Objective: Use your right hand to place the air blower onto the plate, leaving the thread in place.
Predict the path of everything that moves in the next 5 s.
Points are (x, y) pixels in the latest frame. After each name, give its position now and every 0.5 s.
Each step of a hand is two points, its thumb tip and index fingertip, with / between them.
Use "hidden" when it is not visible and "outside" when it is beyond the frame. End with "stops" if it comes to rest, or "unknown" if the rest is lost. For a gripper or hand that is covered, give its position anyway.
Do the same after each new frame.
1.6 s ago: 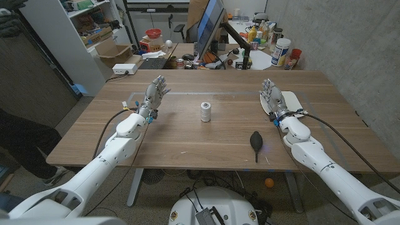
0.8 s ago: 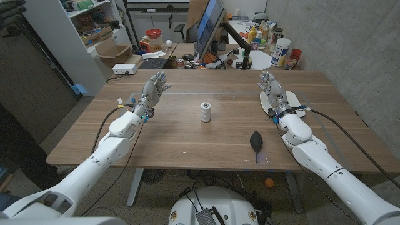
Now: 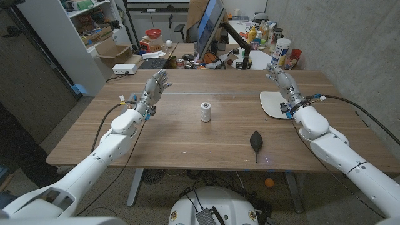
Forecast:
left robot hand: (173, 83)/(166, 70) (174, 84)/(168, 71) (176, 84)/(170, 71) (178, 85)/(172, 71) (179, 85)/(173, 72) stops
right robot hand: (266, 76)/(268, 64) (271, 75)/(273, 65) (276, 75)/(277, 66) (275, 82)/(279, 71) (268, 95)/(278, 78) (267, 96)/(279, 78) (266, 99)/(277, 82) (264, 104)/(276, 88) (260, 109)/(270, 94) (256, 113)/(265, 99) (254, 116)/(262, 103)
gloved human hand: (17, 7)/(26, 1) (17, 8)/(27, 2) (17, 9)/(27, 3) (20, 8)/(28, 3) (30, 5)/(32, 0) (32, 6)/(35, 1) stops

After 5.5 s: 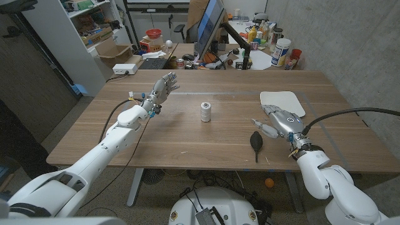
right robot hand: (252, 119)/(261, 106) (251, 122)/(259, 109) (250, 124)/(259, 111) (250, 128)/(258, 115) (249, 131)/(258, 118) (250, 134)/(258, 120) (250, 137)/(259, 123) (250, 141)/(259, 126) (250, 143)/(260, 128) stops

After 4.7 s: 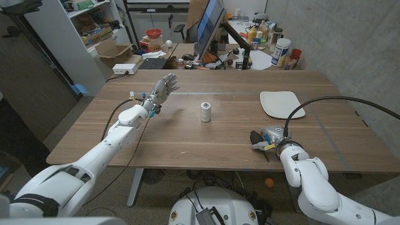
black rubber air blower: (258, 142) (257, 139) (257, 136) (256, 133) (258, 127) (258, 121) (257, 116) (254, 110) (250, 104) (249, 99) (250, 94)
right robot hand: (252, 147)/(261, 133) (253, 141)/(261, 131) (254, 136)/(260, 129) (255, 133)/(260, 127) (257, 127)/(262, 120) (257, 122)/(262, 114) (255, 117)/(260, 109) (252, 111)/(257, 103) (249, 105)/(253, 96) (248, 100)/(251, 91) (249, 95)/(251, 87)
gloved human hand: (39, 10)/(42, 4) (39, 10)/(42, 5) (39, 10)/(42, 5) (39, 10)/(42, 5) (39, 10)/(42, 4) (37, 9)/(40, 3) (35, 8)/(38, 2) (32, 7)/(35, 2) (29, 7)/(32, 1) (23, 19)/(25, 14) (18, 35)/(22, 30)

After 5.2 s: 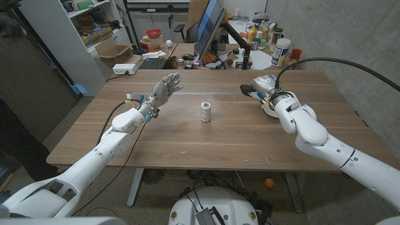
black rubber air blower: (250, 92) (251, 88) (255, 85) (263, 84) (274, 88) (283, 92) (284, 96) (282, 99) (278, 102) stops
right robot hand: (249, 93)/(252, 84) (251, 89)/(253, 81) (255, 86)/(256, 77) (262, 85)/(264, 76) (274, 89)/(276, 80) (282, 93)/(285, 85) (284, 96)/(288, 89) (282, 100)/(286, 92) (277, 103)/(282, 94) (273, 104)/(280, 94) (270, 105)/(277, 94)
gloved human hand: (19, 34)/(23, 29) (23, 34)/(28, 29) (28, 36)/(34, 30) (34, 44)/(40, 39) (38, 55)/(43, 52) (39, 59)/(45, 57) (40, 62)/(46, 60) (41, 64)/(48, 62) (43, 65)/(49, 62) (47, 65)/(55, 59) (51, 65)/(60, 56)

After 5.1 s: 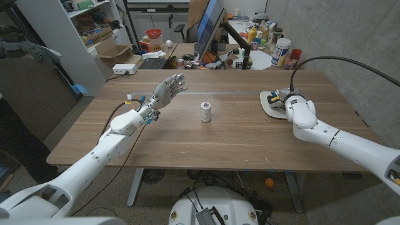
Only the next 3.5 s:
right robot hand: (269, 106)/(277, 94) (269, 103)/(277, 92) (266, 99)/(276, 88) (265, 93)/(275, 82) (263, 87)/(273, 76) (258, 81)/(267, 69) (252, 76)/(260, 61) (250, 70)/(257, 56)
gloved human hand: (52, 65)/(61, 55) (54, 60)/(62, 51) (50, 48)/(64, 43) (35, 38)/(54, 28) (20, 28)/(45, 13) outside outside outside

